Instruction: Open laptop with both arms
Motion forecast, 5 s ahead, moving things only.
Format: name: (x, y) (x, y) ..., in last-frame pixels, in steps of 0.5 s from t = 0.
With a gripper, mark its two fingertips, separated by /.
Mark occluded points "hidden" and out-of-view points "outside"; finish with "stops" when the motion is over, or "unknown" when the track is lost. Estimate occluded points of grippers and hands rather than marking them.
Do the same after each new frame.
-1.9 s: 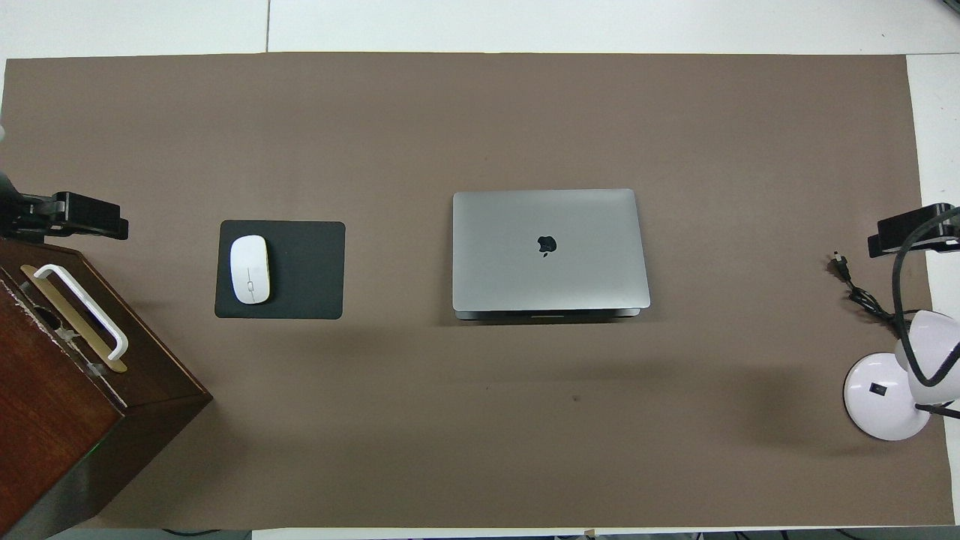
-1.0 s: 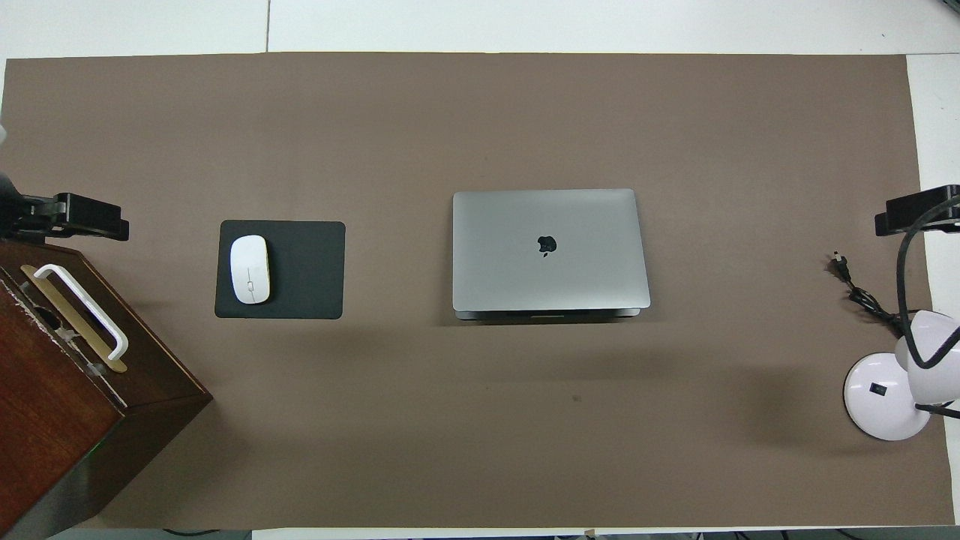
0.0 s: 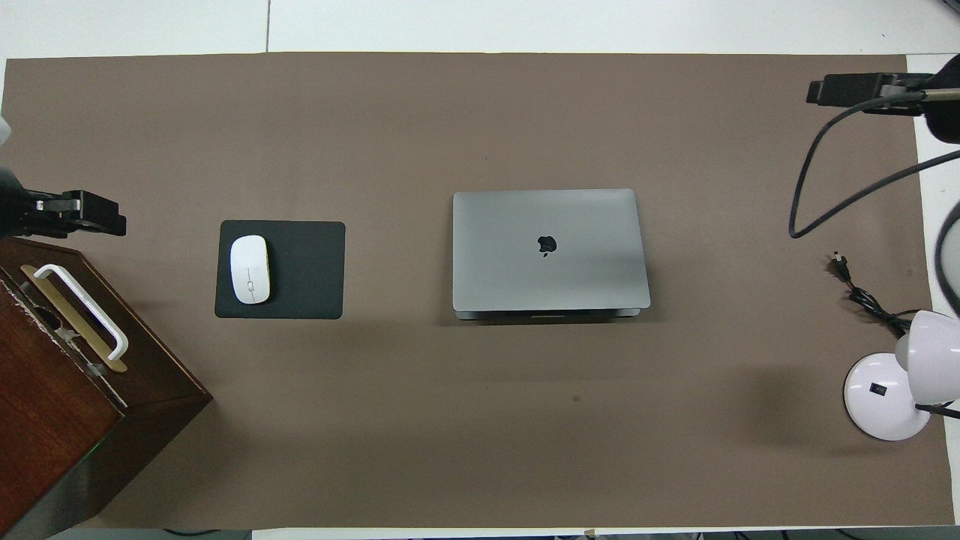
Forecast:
robot's left gripper: (117, 224)/(59, 228) (100, 217)/(99, 217) (194, 213)/(194, 213) (263, 243)/(262, 243) (313, 278)/(313, 278) (369, 304)/(368, 304) (418, 319)/(417, 319) (441, 325)/(441, 324) (455, 311)/(455, 310) (461, 302)/(460, 302) (463, 298)/(463, 298)
robot's right gripper: (889, 95)/(815, 90) (799, 137)/(753, 114) (737, 206)/(705, 172) (669, 270)/(638, 232) (640, 319)/(605, 286) (632, 338)/(595, 306) (630, 344)/(593, 313) (623, 345)/(586, 315) (625, 340)/(588, 310) (622, 333)/(594, 294) (619, 329)/(595, 288)

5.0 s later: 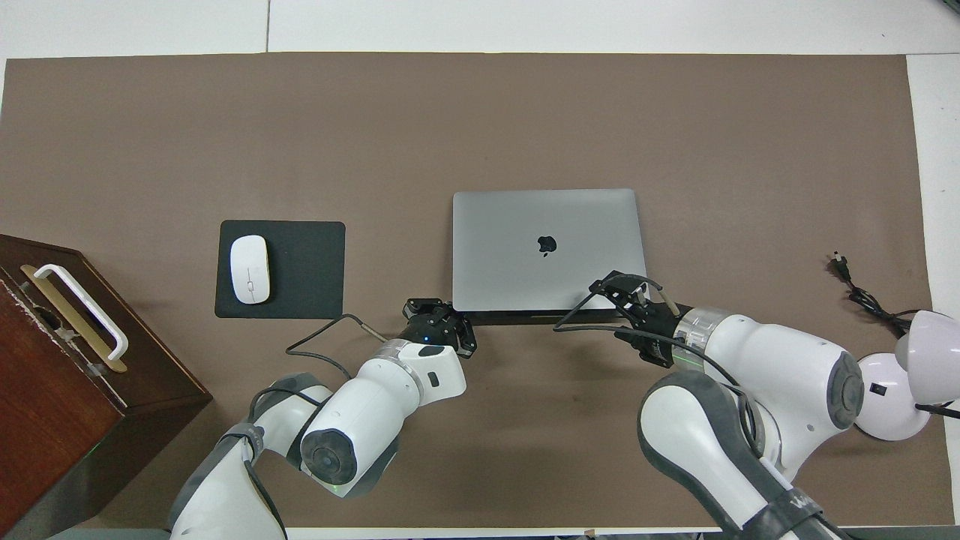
silver laptop: (549, 253) (549, 253) (549, 253) (549, 253) (549, 253) (548, 252) (547, 248) (550, 230) stops
robot's right gripper: (618, 328)/(594, 287) (620, 319)/(600, 276) (617, 311)/(598, 267) (613, 302)/(595, 258) (606, 279)/(589, 233) (596, 236)/(580, 187) (602, 191)/(589, 139) (637, 149)/(627, 93) (610, 149)/(599, 91) (628, 86)/(625, 7) outside

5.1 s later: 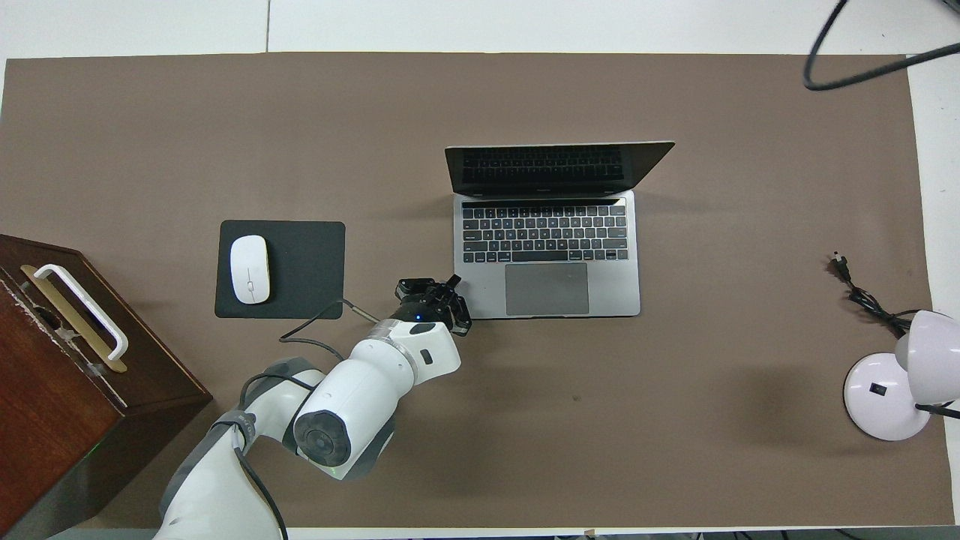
robot's left gripper: (457, 277)/(456, 276) (437, 268)/(437, 267) (407, 265)/(407, 264) (346, 260)/(345, 259) (264, 266)/(260, 265) (229, 268)/(182, 260) (179, 254)/(107, 249) (133, 247)/(56, 245) (123, 232)/(44, 232) (131, 238)/(54, 237) (132, 240)/(55, 239)
robot's right gripper: outside (922, 133)/(834, 119) (866, 251)/(787, 240) (877, 248)/(803, 235) (941, 243)/(861, 235) (956, 253)/(873, 245) (949, 263)/(866, 255) (941, 267)/(859, 261) stops

